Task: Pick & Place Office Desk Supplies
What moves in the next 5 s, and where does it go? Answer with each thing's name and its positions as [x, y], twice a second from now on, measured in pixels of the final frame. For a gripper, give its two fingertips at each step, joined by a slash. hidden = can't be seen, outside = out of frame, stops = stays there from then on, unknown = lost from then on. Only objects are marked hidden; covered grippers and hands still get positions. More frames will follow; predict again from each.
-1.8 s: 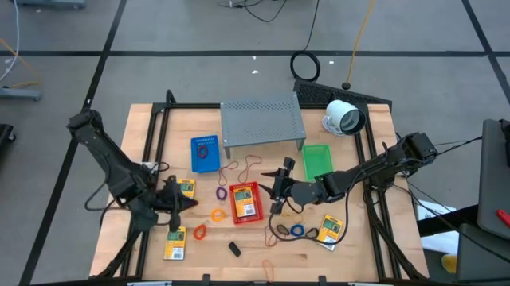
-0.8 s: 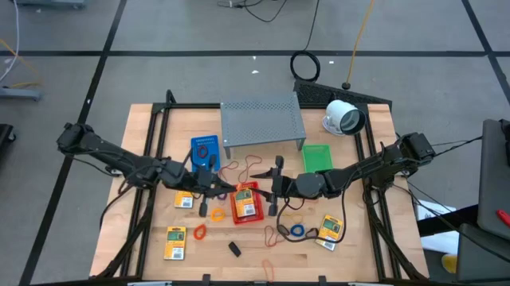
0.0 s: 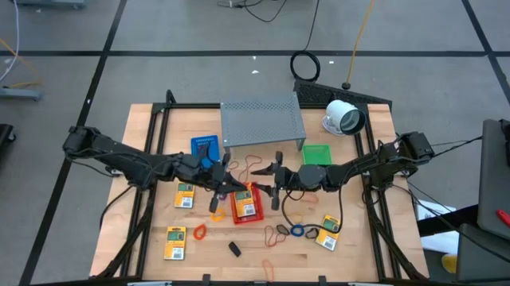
orange rubber band: [248, 185] [248, 185] [249, 184] [249, 185] [256, 180] [268, 171] [294, 157] [307, 153] [309, 156] stops
robot's left gripper: [248, 189]/[248, 189] [248, 189]/[248, 189] [248, 189]/[248, 189] [248, 188]/[247, 192] [249, 182]/[247, 193] [248, 185]/[244, 200] [248, 181]/[245, 197] [248, 174]/[247, 189] [248, 174]/[247, 189] [248, 175]/[247, 189] [247, 184]/[244, 199]
robot's right gripper: [250, 183]/[251, 174] [250, 183]/[251, 174] [250, 179]/[250, 178] [251, 179]/[251, 179] [251, 180]/[251, 179] [263, 169]/[263, 169] [300, 150]/[300, 150] [318, 148]/[318, 148] [322, 153]/[324, 152] [315, 165]/[324, 160] [296, 171]/[301, 164]

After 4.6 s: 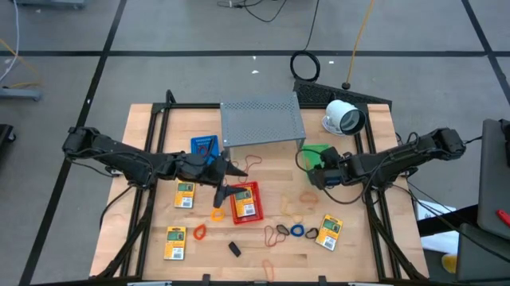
orange rubber band: [308, 198] [308, 198] [308, 198] [308, 198] [308, 198] [307, 198] [305, 196] [297, 190] [290, 192] [306, 164] [312, 153]
robot's left gripper: [248, 176]/[247, 189] [247, 188]/[243, 203] [248, 189]/[243, 205] [248, 188]/[243, 204] [249, 185]/[244, 201] [249, 185]/[244, 201] [250, 179]/[247, 195] [250, 179]/[247, 194] [251, 174]/[248, 191] [251, 170]/[249, 185] [250, 171]/[249, 186]
robot's right gripper: [316, 163]/[325, 159] [290, 179]/[294, 172] [298, 210]/[299, 203] [307, 206]/[309, 201] [309, 205]/[310, 200] [309, 202]/[310, 198] [308, 196]/[308, 196] [297, 192]/[297, 192] [293, 194]/[293, 194] [310, 167]/[310, 167] [313, 158]/[313, 158]

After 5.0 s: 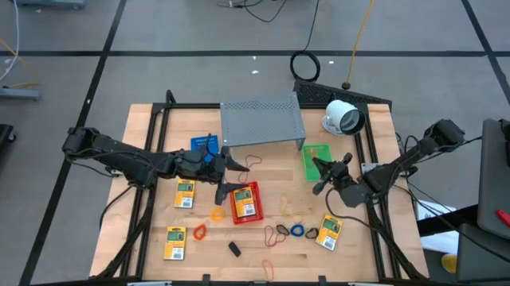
orange rubber band: [312, 153] [312, 158] [312, 163] [315, 167] stops
robot's left gripper: [250, 171]/[249, 186] [249, 171]/[248, 186] [249, 171]/[248, 186] [249, 171]/[248, 186] [250, 172]/[248, 187] [251, 167]/[248, 183] [249, 176]/[248, 192] [249, 187]/[245, 204] [247, 178]/[244, 193] stops
robot's right gripper: [313, 158]/[313, 158] [313, 161]/[313, 161] [314, 167]/[314, 167] [315, 168]/[319, 164] [300, 191]/[300, 184] [293, 210]/[292, 203] [296, 219]/[293, 211] [296, 220]/[294, 212] [293, 213]/[292, 206] [295, 219]/[295, 212] [293, 220]/[294, 214]

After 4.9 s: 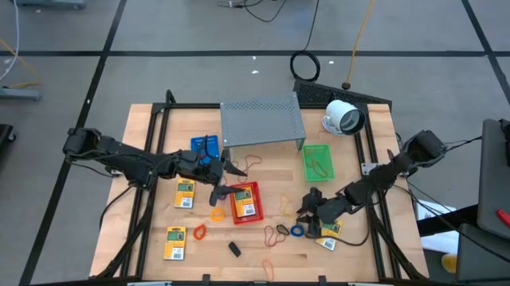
yellow rubber band: [290, 210] [288, 209] [286, 207] [284, 206] [285, 206] [285, 207] [284, 206] [283, 199] [293, 180] [310, 160] [319, 156]
robot's left gripper: [247, 176]/[244, 190] [247, 179]/[244, 193] [247, 180]/[243, 194] [246, 180]/[243, 194] [246, 181]/[243, 195] [246, 181]/[243, 195] [246, 181]/[243, 195] [246, 180]/[243, 194] [246, 179]/[244, 193] [245, 181]/[243, 194] [244, 187]/[241, 201]
robot's right gripper: [295, 219]/[296, 213] [291, 220]/[292, 214] [290, 211]/[290, 211] [285, 206]/[285, 206] [288, 216]/[288, 210] [290, 218]/[291, 209] [291, 210]/[291, 208] [282, 201]/[282, 201] [293, 176]/[293, 176] [320, 155]/[320, 155] [322, 151]/[322, 151]

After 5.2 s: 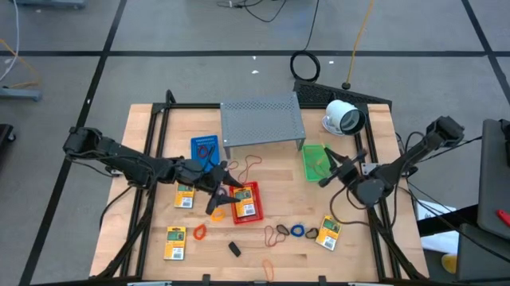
yellow rubber band: [321, 156] [321, 160] [319, 164] [316, 167] stops
black hair tie: [283, 230] [283, 230] [283, 230] [283, 230] [283, 230] [283, 230] [284, 229] [285, 227] [284, 227] [284, 200] [297, 173]
robot's right gripper: [326, 148]/[326, 148] [328, 149]/[328, 149] [323, 153]/[329, 148] [312, 209]/[309, 200] [302, 225]/[299, 218] [287, 235]/[286, 227] [283, 229]/[283, 222] [286, 228]/[286, 222] [282, 225]/[282, 225] [282, 199]/[282, 199] [299, 163]/[299, 163]

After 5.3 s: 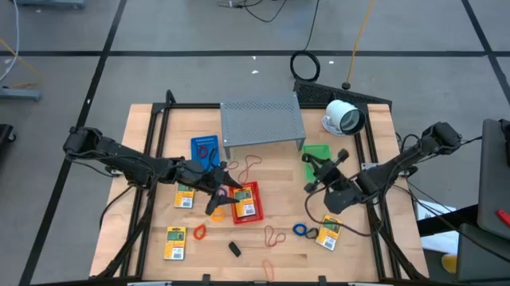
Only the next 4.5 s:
black hair tie: [307, 158] [316, 156] [325, 160] [318, 175] [318, 168] [319, 162] [317, 161] [315, 163] [313, 165] [312, 167]
robot's right gripper: [309, 154]/[309, 154] [318, 153]/[318, 153] [326, 157]/[326, 157] [317, 171]/[317, 171] [318, 162]/[318, 162] [319, 159]/[322, 154] [320, 156]/[326, 149] [315, 171]/[317, 163] [313, 198]/[313, 190] [312, 218]/[311, 209]

